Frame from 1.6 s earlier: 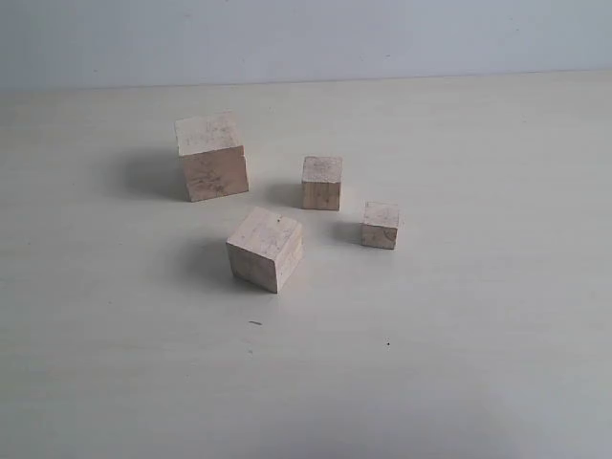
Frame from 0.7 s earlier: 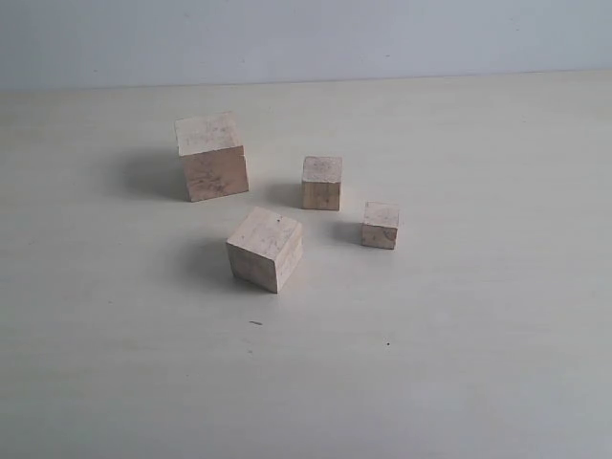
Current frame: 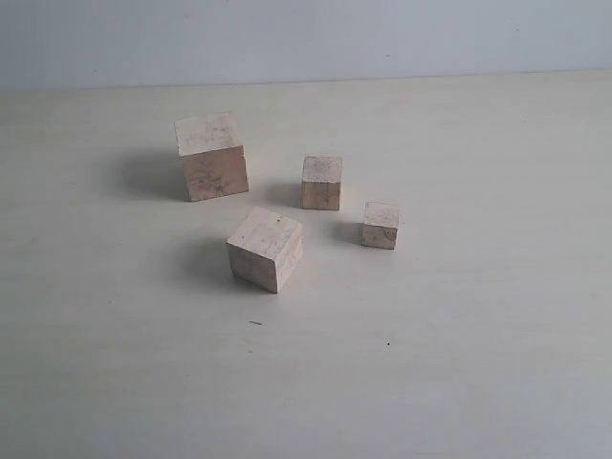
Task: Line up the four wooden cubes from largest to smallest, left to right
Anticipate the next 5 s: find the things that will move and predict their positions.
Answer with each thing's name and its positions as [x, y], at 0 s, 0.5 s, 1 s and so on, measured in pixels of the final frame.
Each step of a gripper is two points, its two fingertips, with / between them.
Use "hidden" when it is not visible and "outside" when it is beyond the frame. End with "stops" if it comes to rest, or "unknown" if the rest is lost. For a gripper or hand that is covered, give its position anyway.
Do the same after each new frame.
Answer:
largest wooden cube: [211, 157] [211, 157] [211, 157] [211, 157] [211, 157] [211, 157] [211, 157] [211, 157] [200, 164] [136, 185] [152, 204]
robot's right gripper: outside [392, 111]/[393, 111] [308, 91]/[309, 91] [229, 85]/[286, 77] [130, 86]/[209, 75] [156, 75]/[239, 61] [154, 106]/[230, 94] [170, 129]/[239, 111] [186, 158]/[245, 143] [137, 216]/[149, 161] [152, 239]/[161, 185]

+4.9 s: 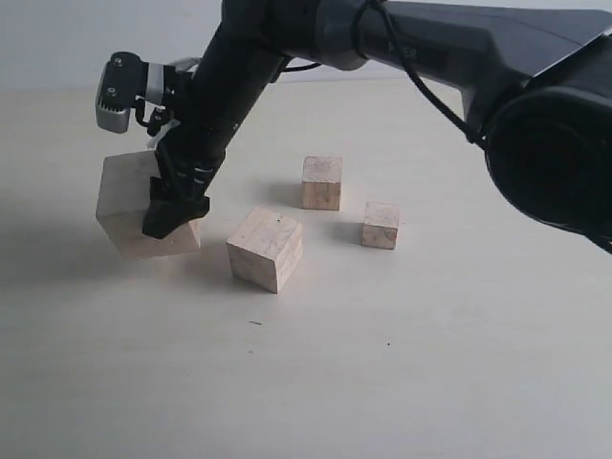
largest wooden cube: [148, 204] [166, 206] [185, 209] [203, 211] stops
second-largest wooden cube: [265, 249] [266, 249] [267, 250] [269, 251] [269, 251] [269, 251] [269, 251] [269, 251] [271, 246] [277, 237] [279, 227]
robot's right gripper: [147, 228]/[156, 172] [170, 257]/[180, 206] [214, 235]/[222, 190] [206, 235]/[215, 191] [193, 212]/[212, 160] [223, 169]/[279, 131] [239, 240]/[291, 200] [264, 275]/[308, 226] [261, 267]/[301, 225] [281, 257]/[308, 222] [299, 251]/[297, 209]

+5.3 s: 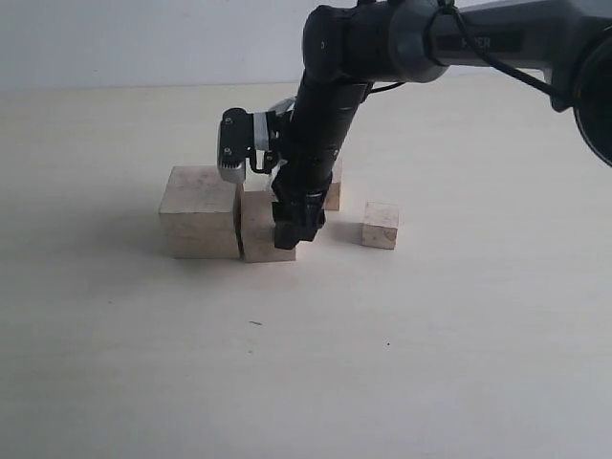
largest wooden cube: [202, 211] [194, 210] [189, 209] stops
second-largest wooden cube: [269, 226] [258, 222] [253, 220] [251, 219] stops
robot's right gripper: [284, 255]/[283, 213] [267, 249]/[270, 208] [267, 248]/[268, 206] [265, 245]/[267, 203] [264, 245]/[266, 202] [264, 244]/[266, 202] [262, 252]/[271, 196] [253, 194]/[269, 134] [314, 99]/[372, 88] [296, 147]/[352, 142] [297, 152]/[352, 148]

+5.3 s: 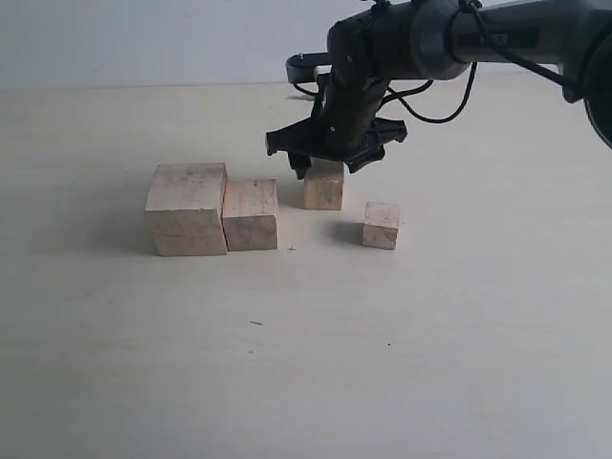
second-smallest wooden cube: [324, 183] [334, 201] [315, 228] [311, 231] [305, 229] [305, 229] [305, 229] [303, 228] [295, 224] [289, 220] [288, 218]
robot's right gripper: [299, 173]/[351, 168] [317, 191]/[342, 160] [299, 236]/[302, 201] [294, 236]/[298, 202] [289, 237]/[297, 194] [317, 217]/[333, 179] [339, 257]/[352, 227] [333, 262]/[346, 231] [323, 241]/[337, 210] [319, 234]/[333, 202] [318, 233]/[332, 202]

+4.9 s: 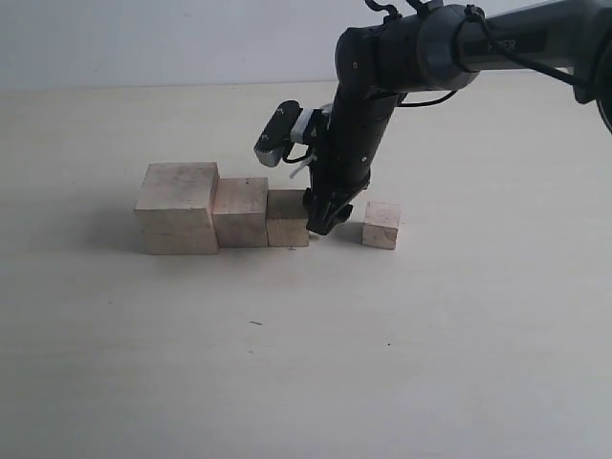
smallest wooden cube: [381, 225] [381, 225] [381, 225] [381, 225] [380, 225] [379, 227] [370, 215] [360, 204] [349, 204] [337, 206] [325, 208]
robot's right gripper: [317, 232]/[332, 200] [325, 196]/[343, 164] [362, 168]/[400, 144] [364, 179]/[429, 167] [363, 219]/[413, 212] [364, 241]/[405, 233] [365, 241]/[388, 216] [363, 223]/[365, 191] [335, 233]/[333, 202] [347, 231]/[344, 201] [330, 229]/[332, 201]

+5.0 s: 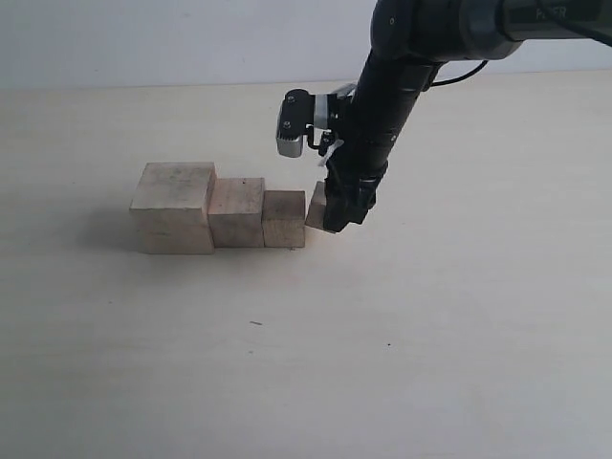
smallest wooden cube: [325, 208] [330, 212] [327, 225] [324, 216] [324, 219] [323, 221] [322, 221] [319, 220] [313, 216] stops
robot's right gripper: [330, 229]/[332, 201] [340, 229]/[337, 199] [337, 247]/[331, 218] [331, 238]/[328, 209] [332, 240]/[332, 199] [358, 213]/[363, 171] [351, 224]/[357, 183] [341, 225]/[350, 184] [335, 217]/[345, 176] [359, 188]/[379, 152] [372, 101]/[372, 101]

